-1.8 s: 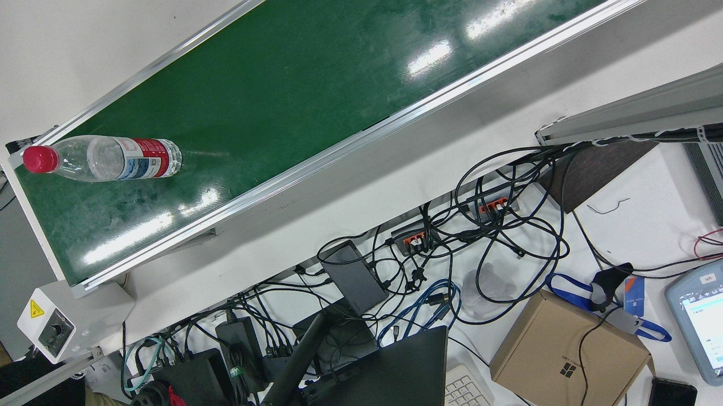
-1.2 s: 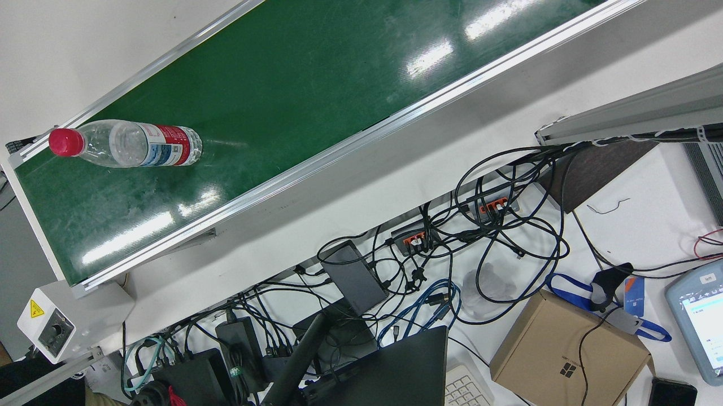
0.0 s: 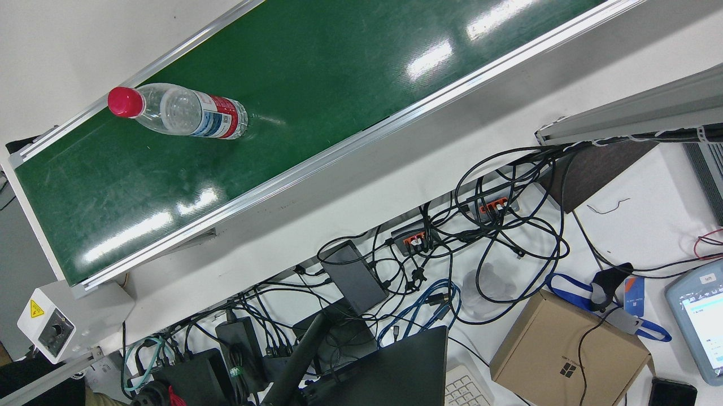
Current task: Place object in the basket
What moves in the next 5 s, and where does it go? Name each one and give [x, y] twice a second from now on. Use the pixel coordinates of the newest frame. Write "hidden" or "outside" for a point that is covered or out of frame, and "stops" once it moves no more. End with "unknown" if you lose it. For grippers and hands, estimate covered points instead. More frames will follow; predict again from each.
clear plastic water bottle with red cap: [183, 112] [203, 100] [223, 87] [240, 76] [259, 64] [285, 49] [310, 37] [334, 27] [358, 18] [382, 13] [406, 9]

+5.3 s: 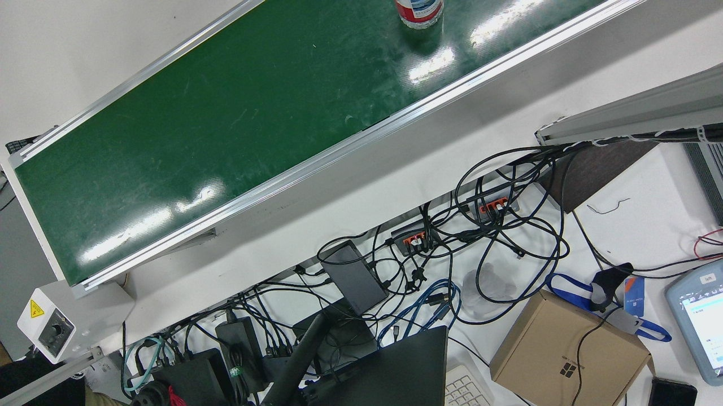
clear plastic water bottle with red cap: [418, 7] [439, 4] [459, 1] hidden hidden hidden hidden hidden hidden hidden hidden

